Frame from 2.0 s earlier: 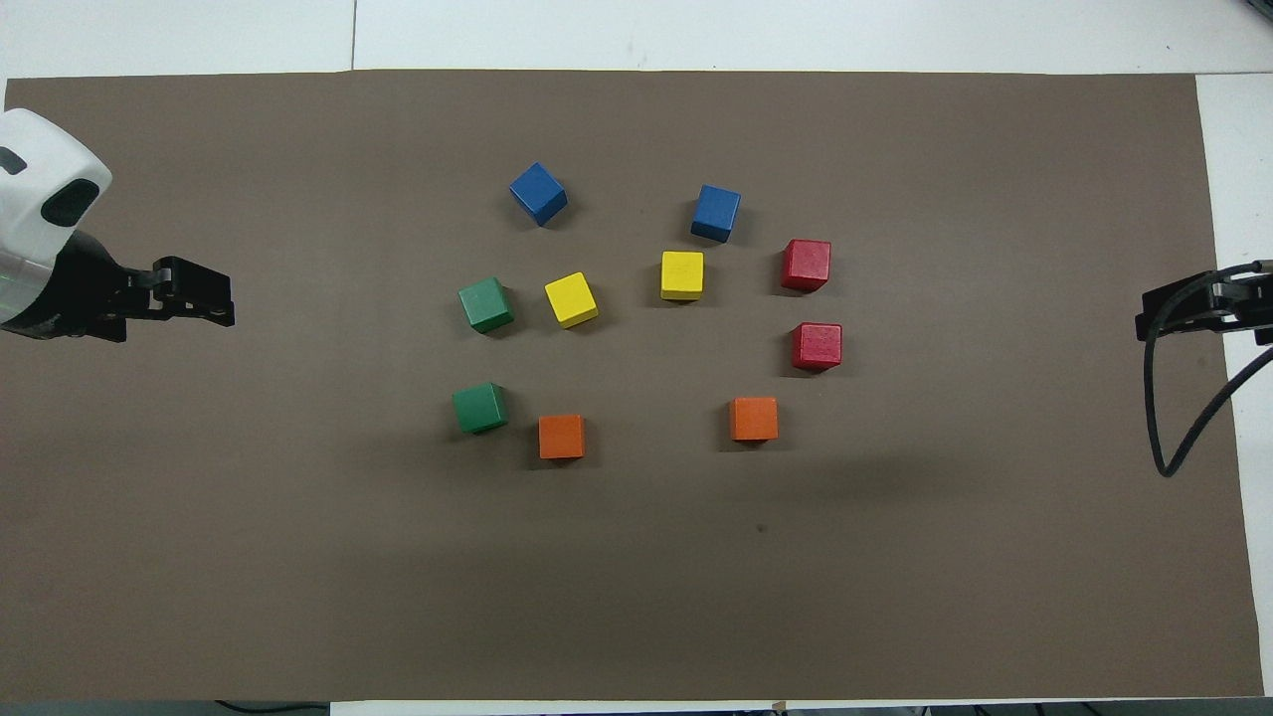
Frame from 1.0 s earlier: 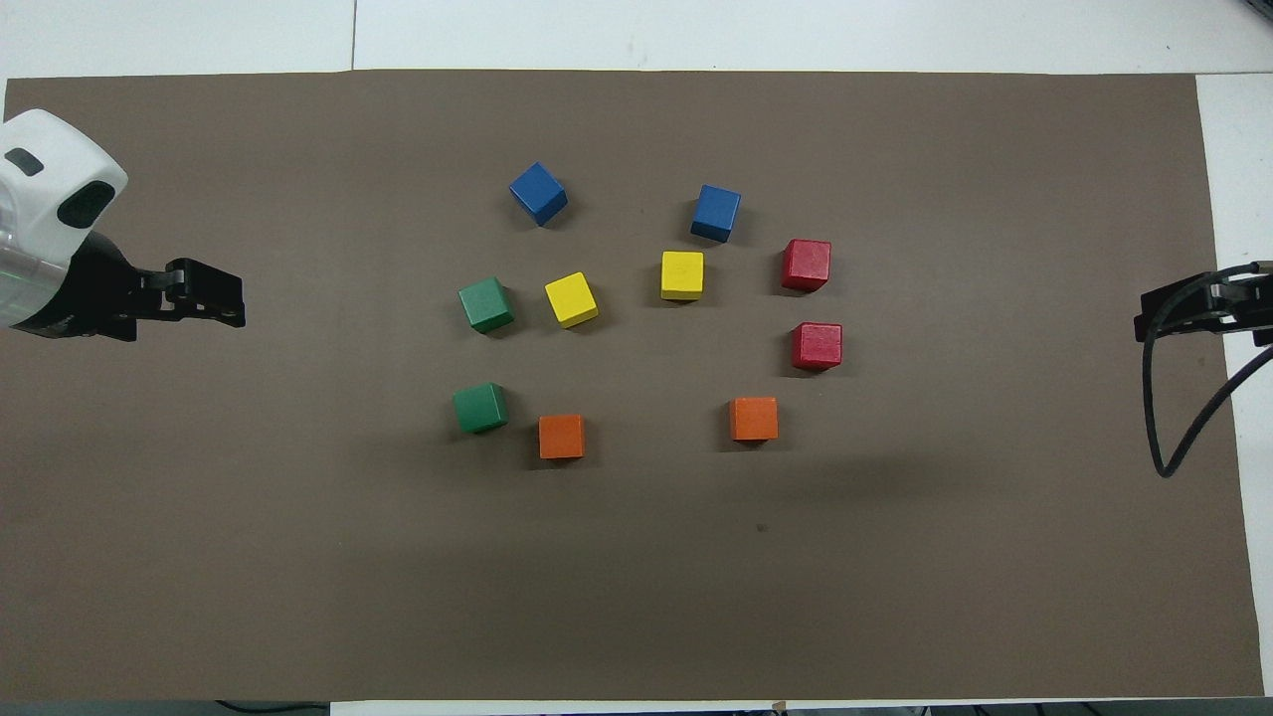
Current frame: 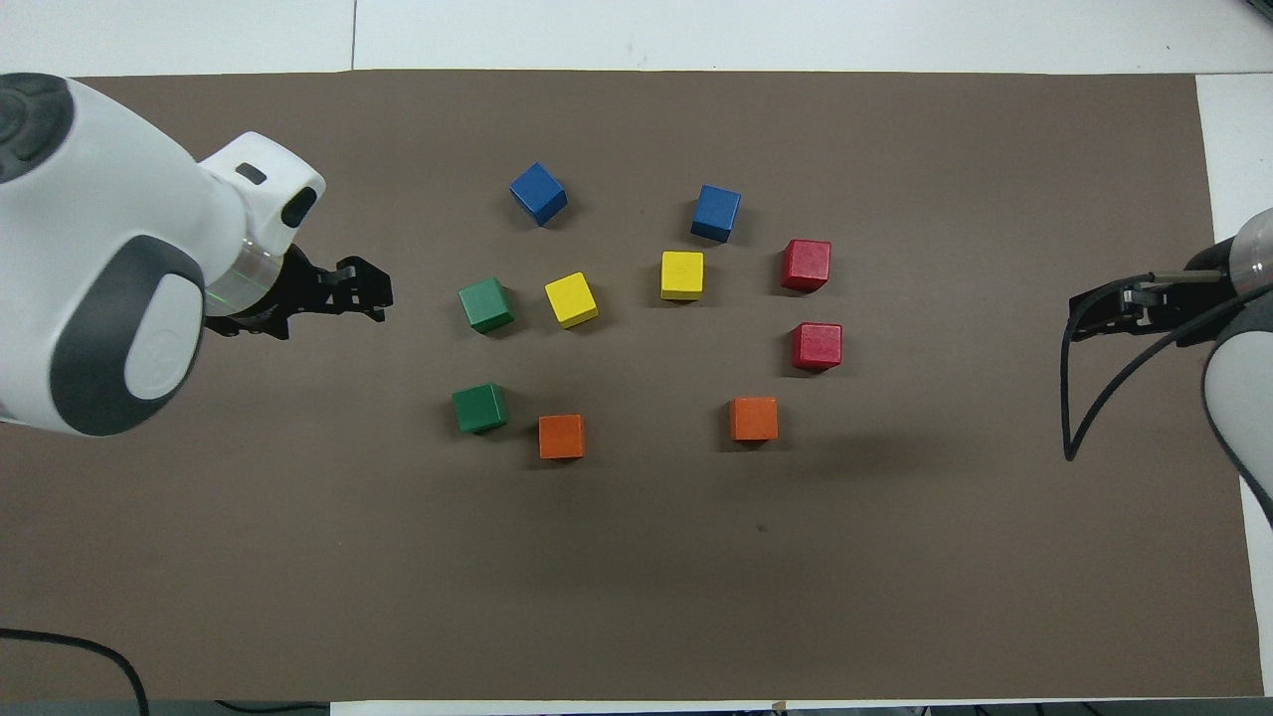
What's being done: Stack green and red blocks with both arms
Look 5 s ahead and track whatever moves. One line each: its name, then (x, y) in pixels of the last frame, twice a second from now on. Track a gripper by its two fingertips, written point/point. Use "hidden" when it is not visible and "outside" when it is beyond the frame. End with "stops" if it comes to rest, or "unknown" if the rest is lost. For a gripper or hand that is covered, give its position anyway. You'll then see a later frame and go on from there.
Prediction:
green block: (479, 408) (479, 408) (479, 408) (479, 408) (479, 408) (479, 408) (479, 408) (479, 409) (477, 408) (396, 367) (255, 340)
robot's left gripper: (376, 309)/(288, 327) (446, 357)/(369, 381) (474, 358)/(404, 389) (496, 364)/(426, 392) (516, 388)/(445, 404) (513, 395)/(443, 410) (513, 393)/(444, 411) (510, 396)/(447, 415) (498, 400)/(459, 412) (423, 360)/(380, 372) (276, 338)/(233, 343)
robot's right gripper: (1176, 334)/(1075, 329) (1063, 339)/(971, 331) (930, 336)/(847, 323) (883, 320)/(808, 308) (865, 314)/(792, 303) (860, 331)/(789, 321) (860, 345)/(790, 336) (860, 352)/(791, 342) (859, 355)/(790, 345) (851, 358)/(787, 350) (843, 354)/(803, 348)

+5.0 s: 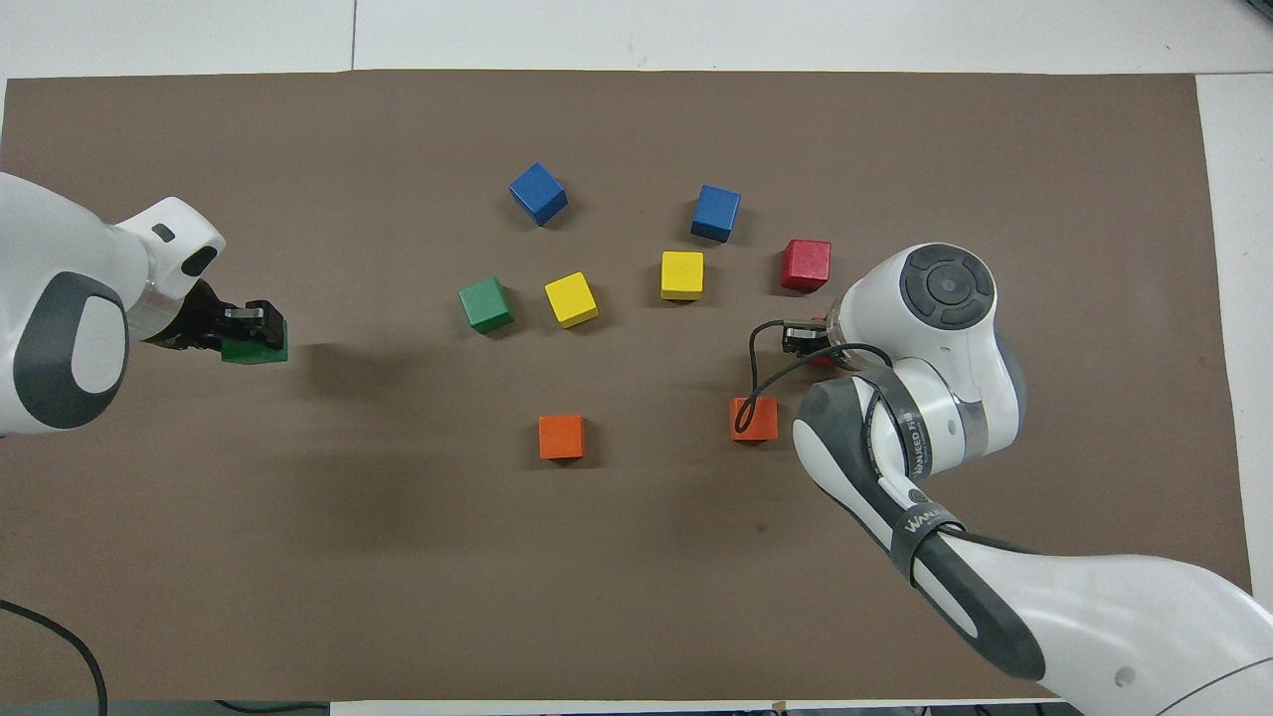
green block: (253, 340) (239, 332) (227, 324) (235, 328) (241, 330) (241, 330) (241, 330) hidden (241, 330) stops
red block: (818, 342) (913, 316) (1007, 292) (1028, 341) (1016, 352) stops
robot's left gripper: (275, 338)/(232, 343) (252, 320)/(208, 320) (243, 324)/(201, 325) (249, 326)/(207, 328) (255, 326)/(214, 332) (267, 315)/(203, 323) (319, 276)/(244, 291) (456, 275)/(386, 305) (499, 268)/(433, 298) (508, 276)/(442, 303) (512, 279)/(447, 305)
robot's right gripper: (843, 354)/(803, 348) (898, 306)/(855, 303) (1022, 301)/(979, 302) (1047, 353)/(1006, 354) (1041, 365)/(1000, 365) (1040, 361)/(999, 361) (1036, 359)/(995, 360) (1032, 360)/(992, 361) (1051, 358)/(982, 359) (1059, 343)/(989, 344) (1062, 292)/(984, 289)

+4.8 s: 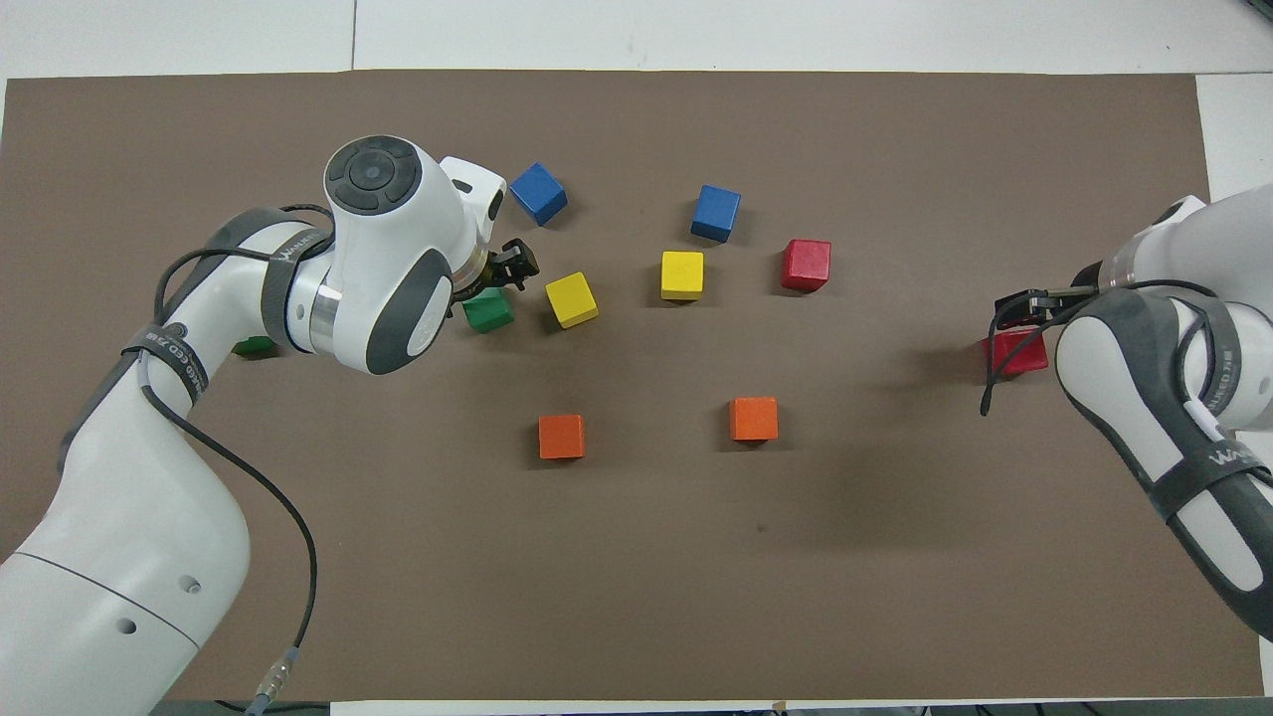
green block: (485, 304) (485, 304) (486, 305) (479, 310) (371, 308) (264, 314) (201, 310) (200, 313) (206, 317) stops
red block: (806, 264) (806, 264) (806, 264) (806, 264) (806, 264) hidden hidden hidden hidden hidden (941, 229)
robot's left gripper: (514, 280)/(448, 305) (514, 277)/(448, 303) (514, 280)/(451, 306) (503, 297)/(466, 312) (396, 296)/(352, 308) (279, 306)/(233, 309) (222, 301)/(177, 307) (226, 305)/(182, 311) (227, 308)/(184, 315) stops
robot's right gripper: (1076, 320)/(1002, 320) (995, 269)/(914, 264) (971, 265)/(891, 263) (939, 226)/(858, 225) (887, 229)/(812, 227) (851, 233)/(779, 228) (843, 253)/(776, 248) (839, 262)/(772, 257) (823, 270)/(784, 266) (858, 237)/(817, 231) (974, 224)/(928, 225)

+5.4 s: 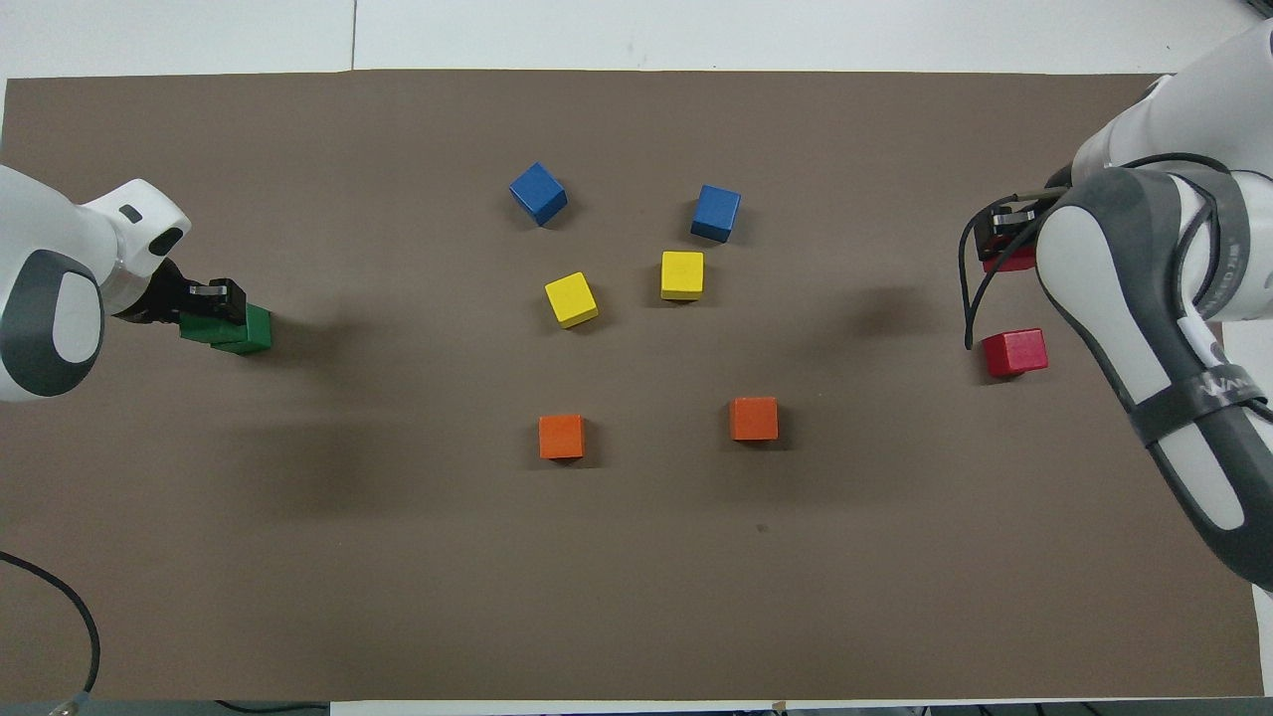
red block: (1010, 247) (1033, 313) (1058, 348) (1058, 346) (1048, 338) (1046, 338) (1040, 344) stops
robot's left gripper: (234, 313)/(191, 317) (234, 317)/(191, 320) (236, 316)/(193, 321) (236, 313)/(191, 319) (248, 314)/(174, 323) (233, 310)/(156, 319) (184, 321)/(89, 328) (203, 359)/(102, 361) (209, 339)/(109, 344) (209, 313)/(109, 317) (209, 312)/(109, 316)
robot's right gripper: (1030, 247)/(984, 250) (1050, 312)/(1004, 314) (1074, 351)/(1029, 351) (1076, 347)/(1032, 350) (1069, 337)/(1026, 341) (1067, 338)/(1023, 342) (1059, 347)/(1016, 351) stops

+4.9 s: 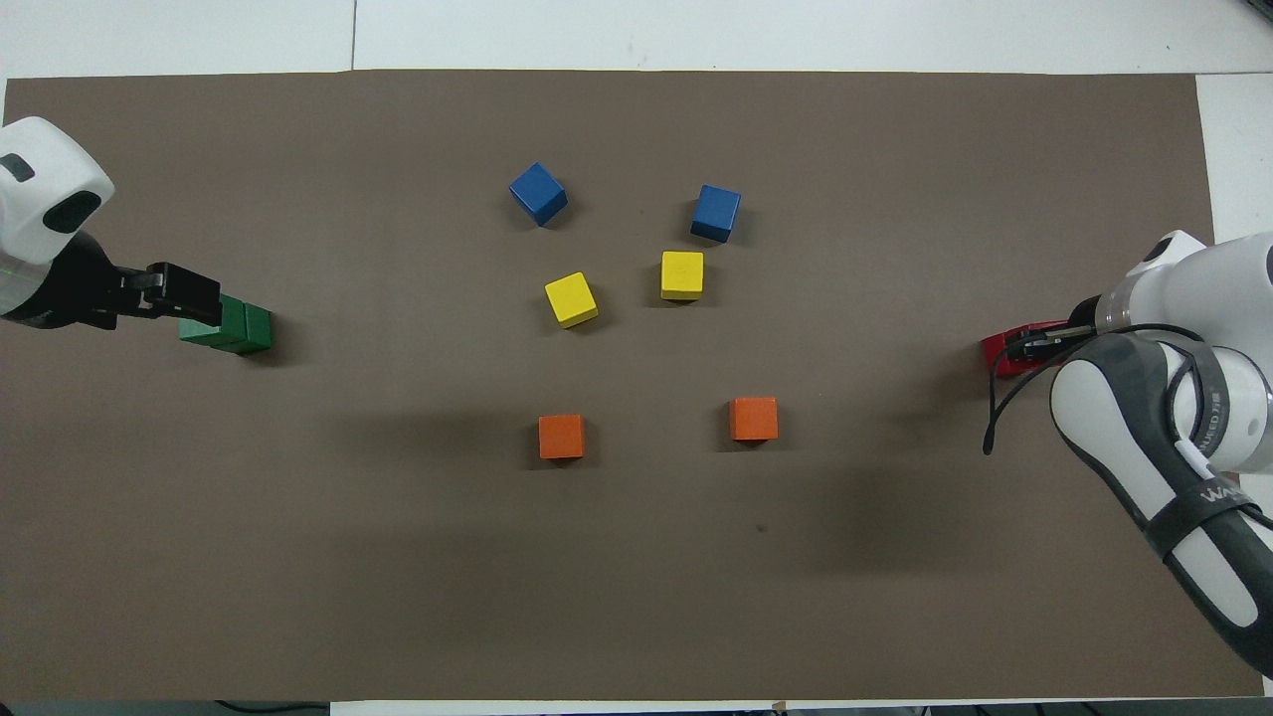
robot's right gripper: (1054, 347)/(1012, 350) (1055, 349)/(1014, 352) (1054, 349)/(1012, 352) (1053, 348)/(1011, 352) (1054, 348)/(1010, 352) (1072, 347)/(1000, 353) (1076, 338)/(1003, 344) (1104, 288)/(1024, 294) (1162, 264)/(1070, 274) (1250, 329)/(1142, 340) (1262, 321)/(1152, 330)

